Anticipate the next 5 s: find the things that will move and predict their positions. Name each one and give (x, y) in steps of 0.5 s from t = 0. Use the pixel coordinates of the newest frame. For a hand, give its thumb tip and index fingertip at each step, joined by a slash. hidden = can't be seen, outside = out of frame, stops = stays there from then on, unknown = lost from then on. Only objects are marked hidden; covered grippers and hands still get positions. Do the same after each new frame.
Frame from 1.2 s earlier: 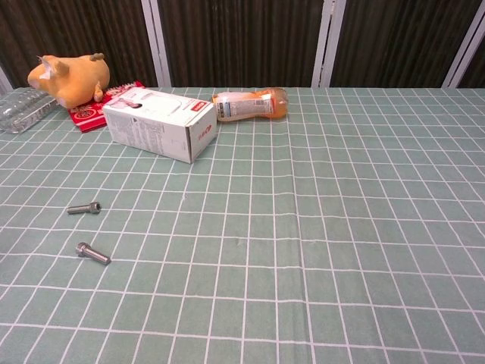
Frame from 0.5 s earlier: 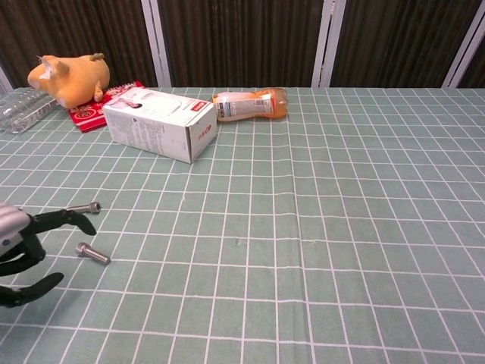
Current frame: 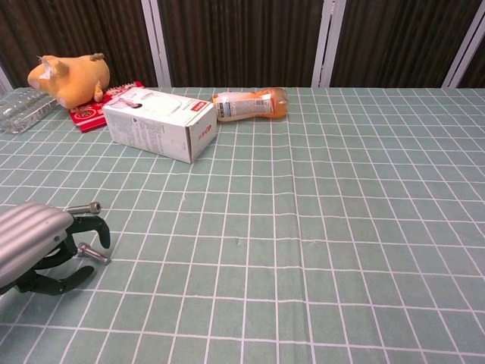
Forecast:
silver socket-head bolt: (92, 253) (93, 254) (95, 255) (94, 250) (92, 243) (93, 243) stops
left robot hand: (92, 268)/(106, 246) (99, 268)/(108, 252) (103, 264)/(108, 253) (101, 254)/(102, 242) (89, 244)/(91, 234) (91, 244)/(93, 234) (89, 245)/(99, 227) (61, 227)/(75, 203) (54, 217)/(66, 197) (68, 219)/(75, 204) (72, 217)/(76, 205)

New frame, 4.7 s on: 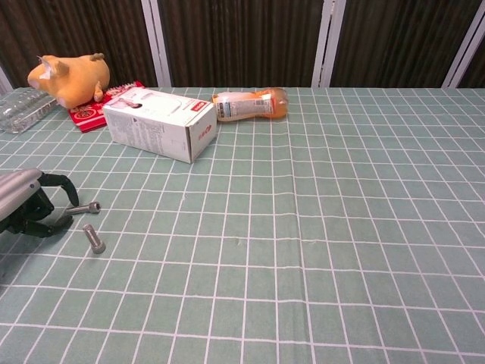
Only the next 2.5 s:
silver socket-head bolt: (85, 209) (84, 209) (85, 208) (91, 205) (94, 204) (94, 204)
left robot hand: (71, 218)/(77, 205) (73, 217)/(76, 206) (74, 212)/(76, 204) (79, 206)/(82, 197) (84, 202)/(87, 192) (84, 201)/(93, 182)

